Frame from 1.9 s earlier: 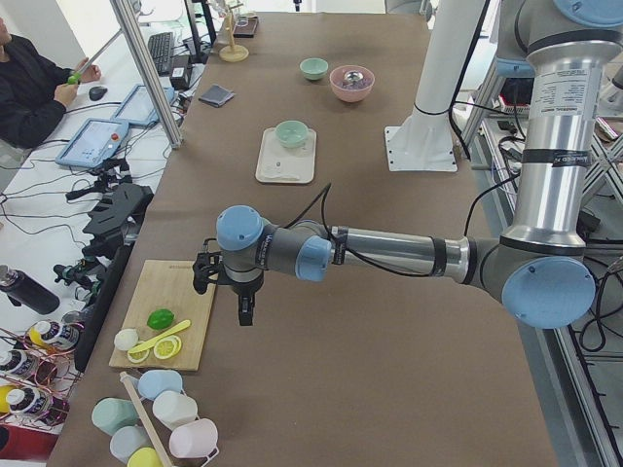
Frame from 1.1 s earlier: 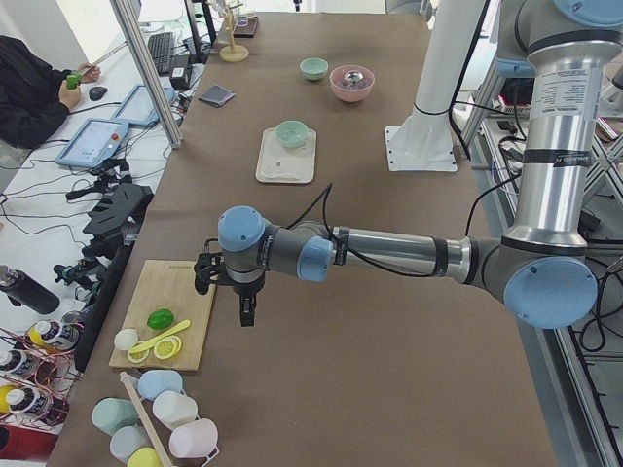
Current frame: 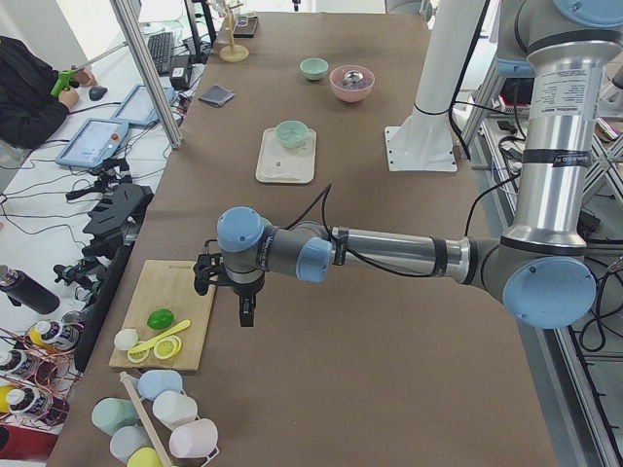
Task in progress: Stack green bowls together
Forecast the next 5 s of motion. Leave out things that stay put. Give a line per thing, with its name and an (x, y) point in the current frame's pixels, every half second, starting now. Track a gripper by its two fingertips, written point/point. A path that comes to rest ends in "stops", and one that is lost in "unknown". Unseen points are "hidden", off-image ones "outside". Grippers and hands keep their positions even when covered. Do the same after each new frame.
robot's left gripper: (249, 320)/(251, 287) (248, 317)/(251, 283) (245, 311)/(249, 278) (241, 303)/(246, 270) (232, 272)/(234, 241) (244, 237)/(246, 212) (256, 242)/(258, 221) (256, 252)/(258, 232) (256, 254)/(258, 239) (257, 254)/(258, 244) (257, 255)/(258, 245)

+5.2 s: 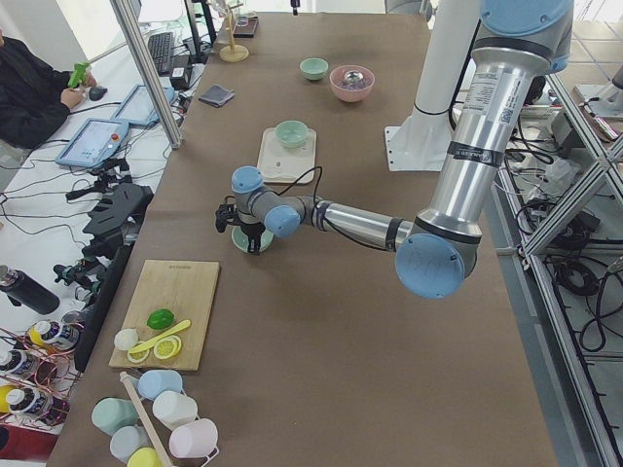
green bowl: (252, 235) (253, 235) (254, 235) (251, 225) (244, 207) (239, 192) (238, 185) (237, 177) (241, 169) (245, 162) (248, 156)
robot's left gripper: (257, 254)/(258, 247) (257, 253)/(258, 248) (256, 250)/(257, 249) (250, 246)/(251, 245) (243, 229)/(243, 228) (239, 203)/(239, 202) (238, 194)/(238, 193) (238, 192)/(238, 191) (243, 182)/(243, 180) (249, 173)/(249, 172) (251, 170)/(250, 169)
robot's right gripper: (297, 17)/(300, 10) (297, 17)/(300, 10) (297, 17)/(300, 10) (296, 17)/(299, 10) (290, 21)/(292, 13) (297, 40)/(299, 31) (313, 56)/(315, 47) (316, 64)/(318, 54) (316, 66)/(318, 57) (316, 66)/(318, 60) (317, 65)/(318, 62)

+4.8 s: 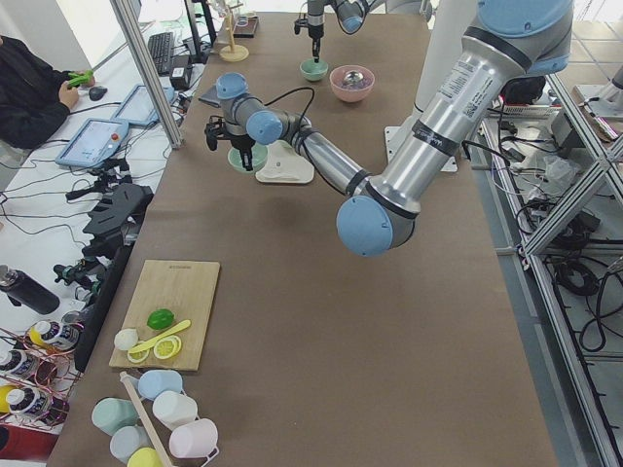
green bowl: (247, 157) (248, 154) (249, 152) (252, 146) (258, 137) (267, 131) (279, 126) (289, 123) stops
green bowl: (313, 68) (314, 68) (315, 69) (313, 66) (308, 61) (305, 59) stops
robot's left gripper: (250, 170)/(250, 169) (251, 170)/(251, 169) (251, 167)/(251, 166) (252, 161)/(252, 160) (258, 153)/(258, 152) (273, 135)/(273, 134) (285, 132)/(285, 131) (293, 133)/(293, 132) stops
robot's right gripper: (317, 65)/(318, 62) (317, 64)/(318, 62) (318, 64)/(318, 63) (317, 63)/(318, 63) (311, 56)/(311, 56) (308, 53)/(308, 53) stops

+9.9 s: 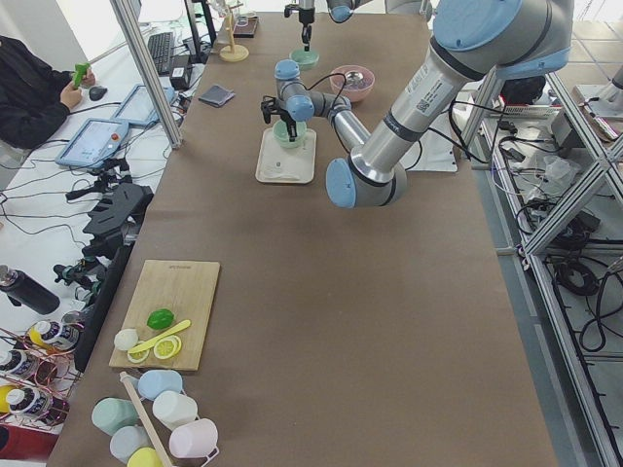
green bowl: (304, 58) (304, 58) (303, 58) (297, 59) (290, 59) (287, 69) (286, 87) (286, 99) (286, 107) (287, 114) (288, 120)
robot's left gripper: (292, 142)/(292, 141) (292, 141)/(292, 140) (292, 143)/(290, 132) (280, 141)/(277, 123) (262, 164)/(264, 146) (250, 174)/(253, 156) stops
robot's right gripper: (307, 53)/(308, 53) (307, 53)/(308, 53) (307, 53)/(308, 53) (303, 53)/(303, 53) (293, 48)/(293, 48) (294, 63)/(294, 62) (290, 83)/(290, 82) (288, 94)/(288, 93) (287, 101)/(287, 100) (289, 111)/(289, 110) (289, 114)/(289, 114)

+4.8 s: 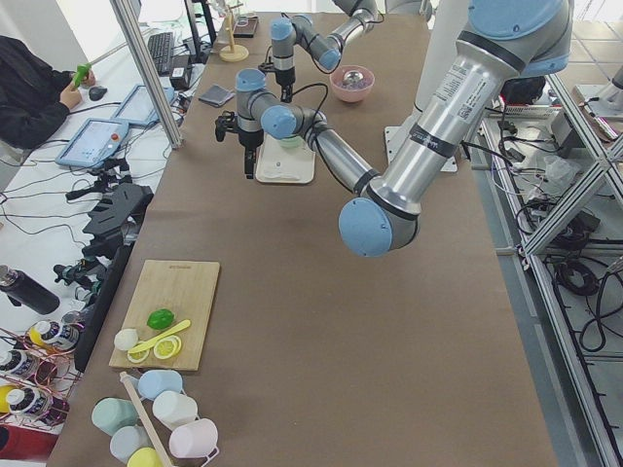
robot's right gripper: (289, 114)/(289, 114) (289, 115)/(289, 114) (290, 116)/(290, 115) (290, 116)/(290, 115) (290, 117)/(291, 116) (291, 117)/(291, 117) (291, 118)/(291, 117) (291, 118)/(291, 117) (291, 120)/(292, 115) (290, 121)/(293, 110) (290, 103)/(293, 93)

